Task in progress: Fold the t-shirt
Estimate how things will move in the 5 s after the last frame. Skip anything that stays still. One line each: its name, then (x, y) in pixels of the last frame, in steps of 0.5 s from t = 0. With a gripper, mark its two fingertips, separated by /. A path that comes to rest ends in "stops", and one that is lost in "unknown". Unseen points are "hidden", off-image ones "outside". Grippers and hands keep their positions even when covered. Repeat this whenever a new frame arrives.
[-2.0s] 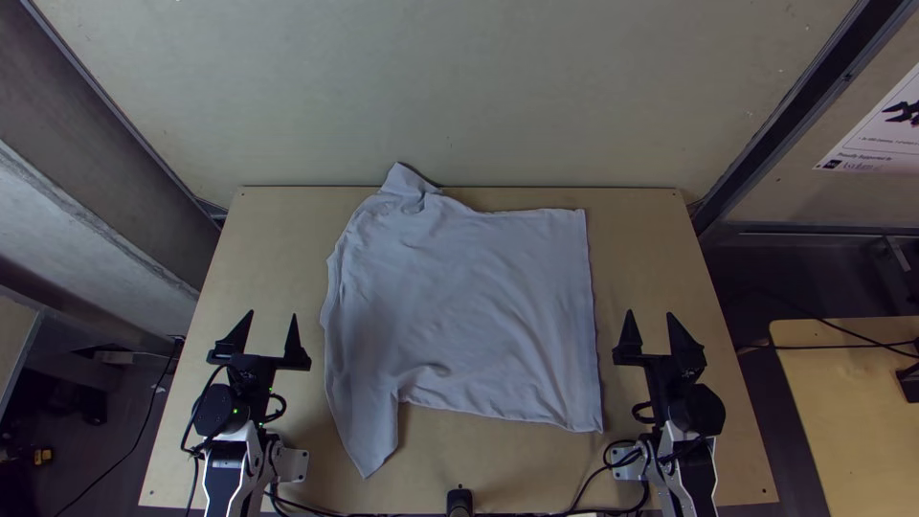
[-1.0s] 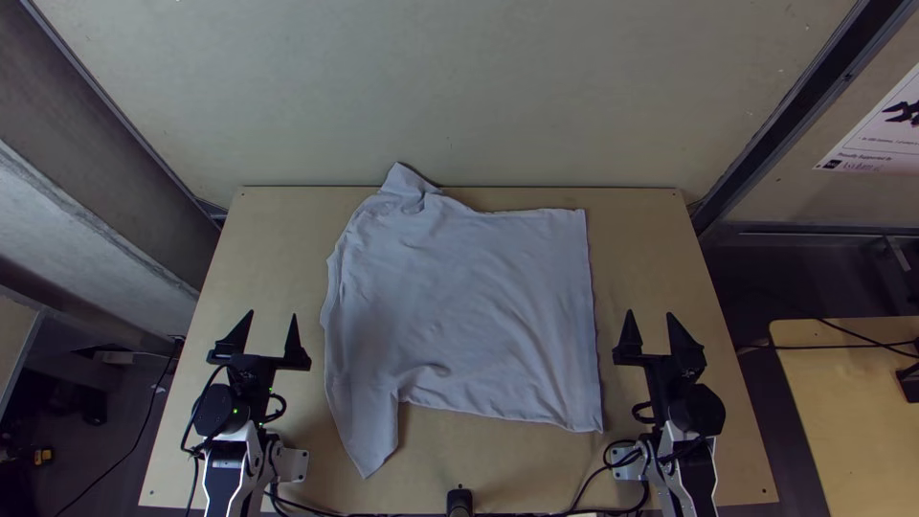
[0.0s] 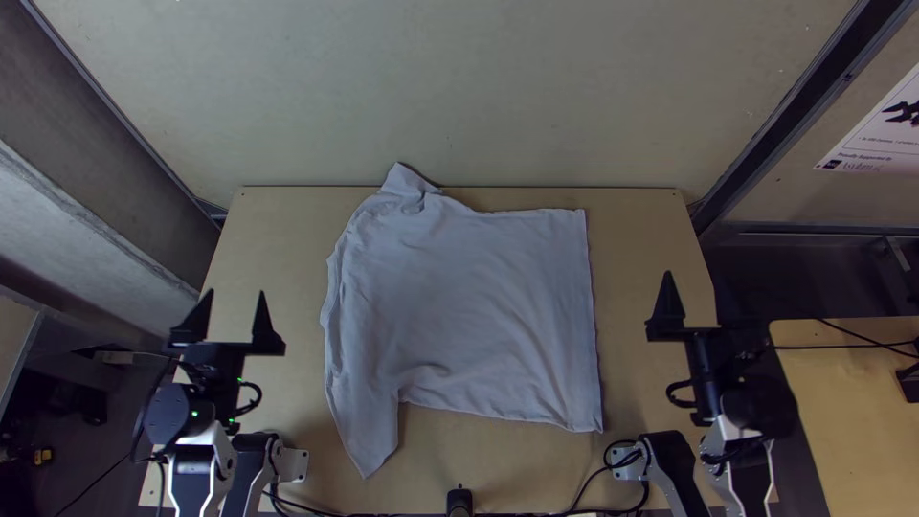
robot's left gripper: (215, 284)/(271, 287) (177, 184)/(243, 190) (258, 127)/(308, 135) (311, 131)/(353, 136) (344, 177)/(378, 181) (350, 185)/(382, 191) (357, 194)/(388, 200) (362, 196)/(393, 204) (355, 197)/(386, 204) (352, 197)/(383, 204) (336, 187)/(368, 192)
robot's right gripper: (663, 267)/(716, 269) (678, 187)/(737, 190) (649, 128)/(704, 130) (611, 140)/(655, 147) (588, 179)/(626, 188) (580, 181)/(616, 191) (581, 182)/(616, 195) (570, 195)/(602, 207) (564, 205)/(594, 217) (566, 205)/(596, 218) (560, 182)/(591, 195)

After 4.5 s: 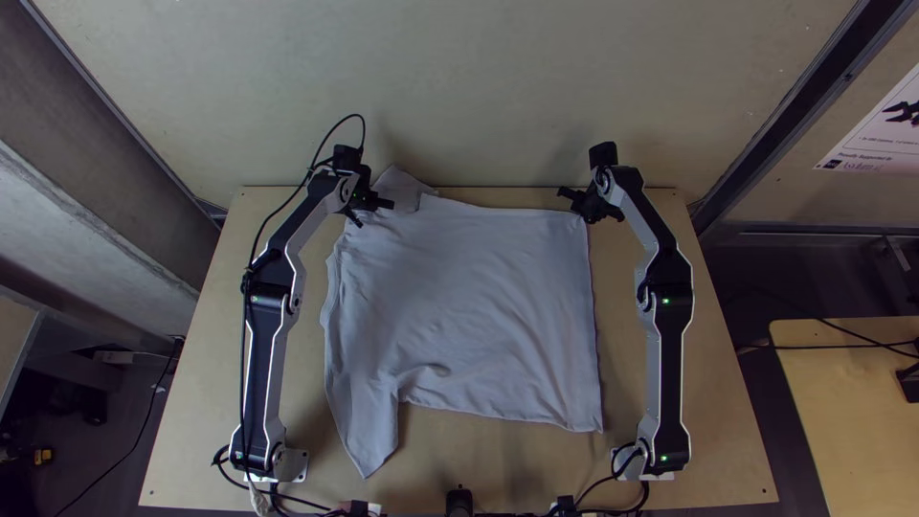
robot's left gripper: (352, 197)/(383, 204) (336, 187)/(368, 192) (328, 176)/(362, 181) (320, 190)/(354, 194) (309, 211)/(345, 215) (308, 246)/(339, 251) (331, 279)/(336, 280) (305, 284)/(341, 288) (293, 285)/(331, 290) (306, 351)/(346, 365) (311, 399)/(352, 411)
robot's right gripper: (566, 205)/(596, 218) (560, 182)/(591, 195) (564, 174)/(595, 185) (564, 187)/(598, 195) (568, 205)/(604, 212) (571, 230)/(608, 236) (570, 262)/(605, 267) (583, 269)/(621, 273) (612, 275)/(656, 283) (607, 291)/(650, 304) (605, 292)/(646, 308)

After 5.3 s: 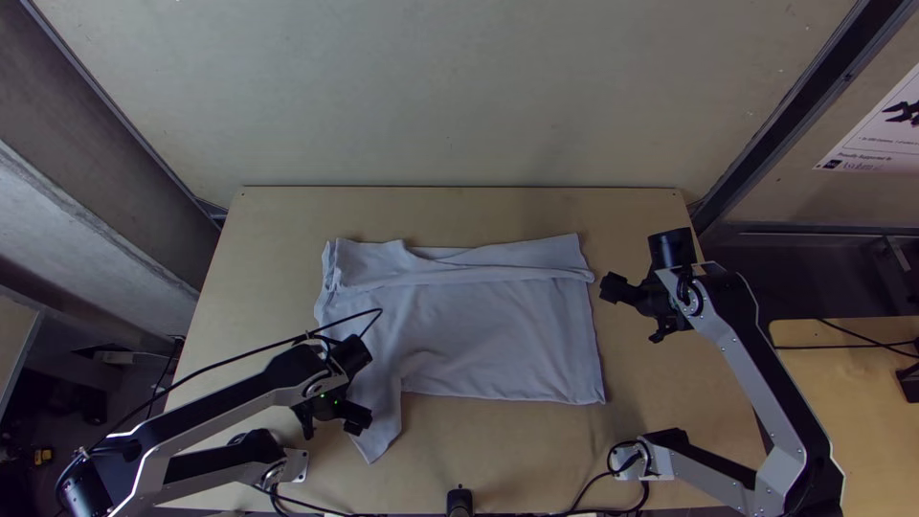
light grey t-shirt: (452, 327) (452, 327) (452, 326) (453, 326) (453, 325) (454, 325) (454, 322) (456, 298) (456, 285) stops
robot's left gripper: (317, 412)/(356, 428) (324, 412)/(361, 429) (324, 400)/(362, 413) (327, 388)/(366, 398) (327, 386)/(366, 395) (327, 384)/(366, 394) (341, 372)/(341, 372) (295, 321)/(330, 323) (321, 277)/(321, 277) (334, 258)/(334, 258) (328, 255)/(361, 261)
robot's right gripper: (605, 292)/(646, 308) (604, 291)/(645, 307) (587, 353)/(628, 364) (580, 391)/(621, 397) (576, 400)/(617, 404) (572, 397)/(612, 399) (575, 382)/(615, 383) (587, 333)/(628, 338) (582, 277)/(621, 285) (570, 249)/(607, 256) (564, 253)/(598, 259)

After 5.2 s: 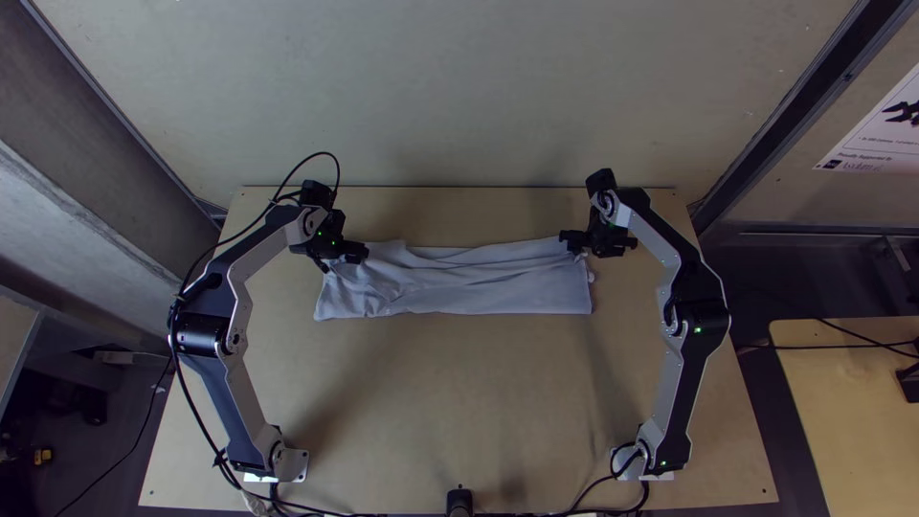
light grey t-shirt: (454, 279) (454, 279) (454, 279) (454, 279) (456, 279) (450, 279) (395, 277) (340, 271) (341, 269) (369, 272) (391, 273)
robot's left gripper: (329, 255)/(362, 260) (315, 253)/(344, 246) (305, 266)/(324, 250) (322, 285)/(338, 270) (358, 283)/(377, 272) (360, 285)/(386, 274) (285, 273)/(318, 266) (226, 261)/(264, 261) (230, 222)/(274, 237) (287, 224)/(326, 247) (345, 238)/(376, 264)
robot's right gripper: (572, 252)/(607, 255) (590, 208)/(629, 214) (605, 196)/(646, 204) (604, 209)/(645, 216) (601, 211)/(641, 218) (598, 226)/(638, 233) (595, 225)/(635, 234) (606, 218)/(645, 228) (608, 217)/(647, 228) (613, 222)/(652, 234) (613, 233)/(652, 244)

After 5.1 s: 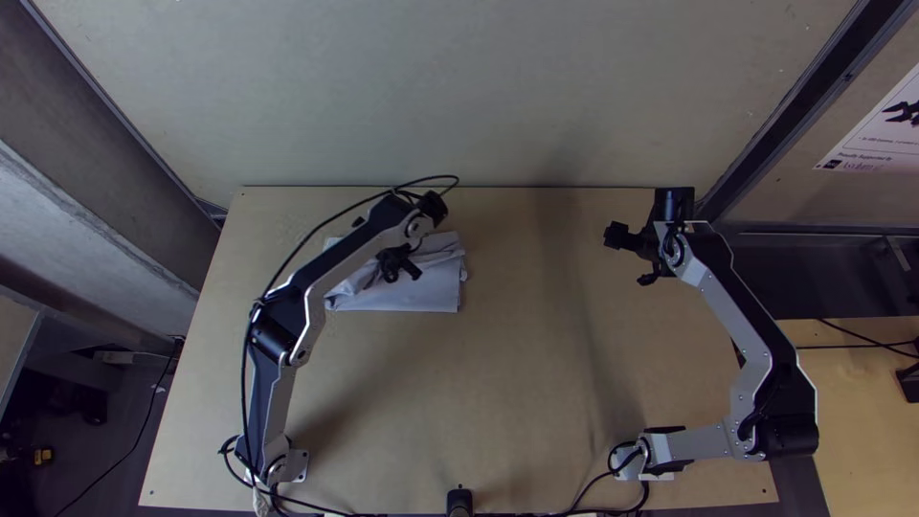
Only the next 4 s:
robot's left gripper: (356, 242)/(386, 268) (430, 260)/(464, 272) (452, 240)/(486, 235) (394, 199)/(431, 199) (280, 169)/(326, 171) (215, 194)/(268, 195) (188, 253)/(244, 249) (206, 297)/(259, 292) (238, 316)/(284, 312)
robot's right gripper: (613, 234)/(652, 245) (600, 248)/(639, 258) (598, 257)/(636, 266) (641, 178)/(688, 184) (675, 149)/(728, 154) (699, 185)/(757, 189) (684, 268)/(741, 269) (655, 307)/(706, 307) (646, 317)/(689, 325)

